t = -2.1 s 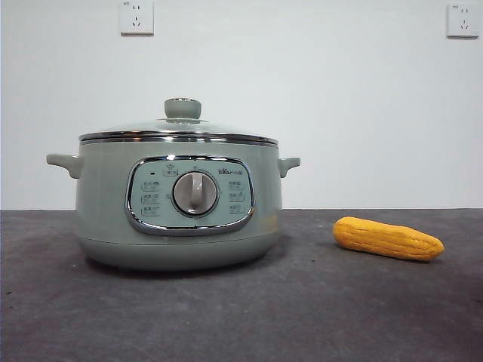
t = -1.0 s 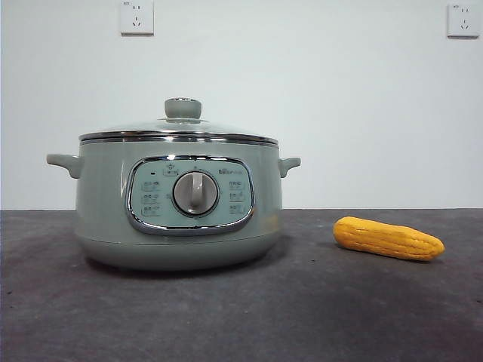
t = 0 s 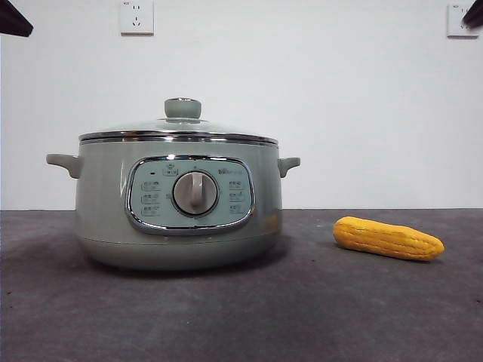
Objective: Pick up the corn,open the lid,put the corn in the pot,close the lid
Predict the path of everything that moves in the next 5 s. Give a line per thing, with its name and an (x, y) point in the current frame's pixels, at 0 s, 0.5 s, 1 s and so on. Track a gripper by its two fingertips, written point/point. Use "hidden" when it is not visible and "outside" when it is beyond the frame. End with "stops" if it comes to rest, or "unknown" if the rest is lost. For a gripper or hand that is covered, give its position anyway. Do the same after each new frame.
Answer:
yellow corn cob: (388, 238) (388, 238) (388, 238) (388, 238) (394, 221) (437, 109) (471, 23) hidden hidden hidden hidden
glass pot lid with knob: (178, 127) (178, 127) (178, 127) (178, 127) (178, 127) (178, 127) (178, 127) (178, 127) (178, 127) (178, 127) (175, 111)
left gripper: (29, 35)/(32, 29) (36, 57)/(40, 51) (43, 75)/(48, 68) (44, 84)/(50, 78) (48, 84)/(53, 78) (66, 62)/(71, 56) (103, 81)/(135, 60) (142, 97)/(191, 82) (163, 116)/(209, 108) (167, 117)/(205, 114) (165, 97)/(196, 98)
right gripper: (463, 21)/(469, 28) (382, 91)/(437, 118) (354, 206)/(410, 208) (354, 239)/(401, 235) (376, 228)/(402, 220) (421, 118)/(451, 109) outside outside outside outside outside

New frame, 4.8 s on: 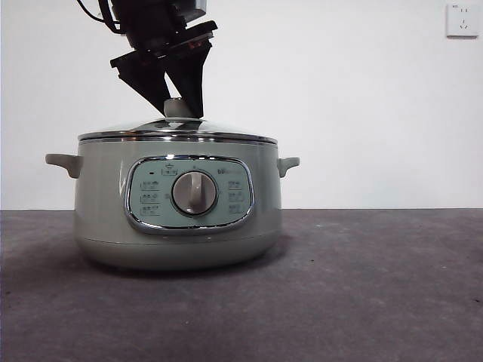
glass pot lid with knob: (178, 127) (171, 84) hidden hidden hidden hidden (58, 18) (114, 66) (154, 106) (175, 123) (181, 125)
left gripper: (169, 117)/(199, 118) (159, 65)/(191, 66) outside outside outside outside outside (130, 65)/(162, 65) (146, 89)/(178, 90) (165, 111)/(196, 112) (170, 116)/(200, 115)
right gripper: outside outside (171, 98)/(204, 101) (174, 145)/(201, 148) (154, 183)/(210, 190) (143, 173)/(221, 187) (261, 63)/(274, 63) outside outside outside outside

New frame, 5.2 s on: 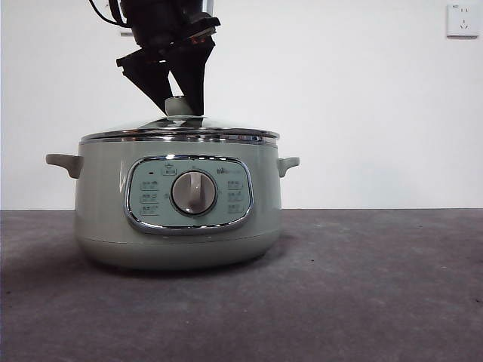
left gripper: (170, 116)/(200, 115) (167, 118)/(198, 118) (161, 118)/(211, 115) outside outside outside outside outside outside outside outside

